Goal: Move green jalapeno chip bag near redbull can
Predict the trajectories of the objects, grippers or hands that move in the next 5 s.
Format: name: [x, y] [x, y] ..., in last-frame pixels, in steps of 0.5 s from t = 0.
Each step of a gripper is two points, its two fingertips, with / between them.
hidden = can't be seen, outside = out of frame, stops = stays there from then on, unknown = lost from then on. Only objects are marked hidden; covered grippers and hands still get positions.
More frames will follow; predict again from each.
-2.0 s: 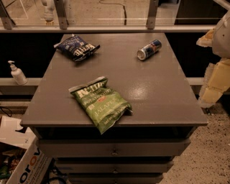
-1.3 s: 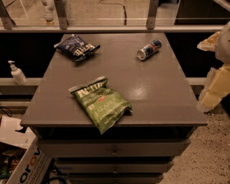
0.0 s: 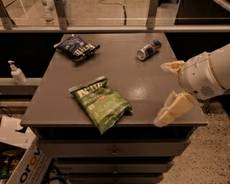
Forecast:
green jalapeno chip bag: [101, 103] [101, 103] [101, 103] [101, 103] [101, 103] [100, 103] [96, 102] [103, 97] [122, 89] [142, 82] [141, 82]
robot gripper: [162, 66]/[156, 124] [160, 71]/[151, 127] [149, 75]/[132, 128] [134, 74]/[113, 124] [120, 77]/[98, 125] [111, 84]/[91, 125] [103, 92]/[89, 118] [109, 91]/[99, 109] [127, 86]/[121, 96] [147, 79]/[141, 88] [145, 79]/[140, 87]

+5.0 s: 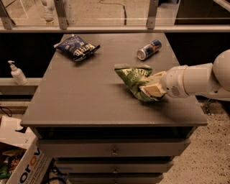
green jalapeno chip bag: [141, 82] [147, 71] [154, 61] [161, 59] [164, 59] [166, 59] [166, 59] [161, 63] [156, 67] stops
robot gripper: [145, 79]/[140, 87] [152, 68]/[146, 77] [159, 58]/[154, 67] [165, 57]/[161, 66] [168, 57]/[164, 65] [170, 57]/[165, 65] [170, 57]/[166, 65] [176, 51]/[160, 71] [183, 45]/[155, 77] [182, 44]/[155, 77] [185, 40]/[156, 72]

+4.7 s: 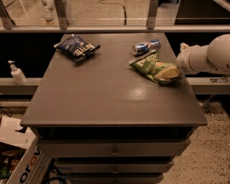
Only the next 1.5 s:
robot gripper: [182, 44]/[155, 77] [187, 38]/[157, 69] [189, 36]/[158, 66] [190, 36]/[158, 66]

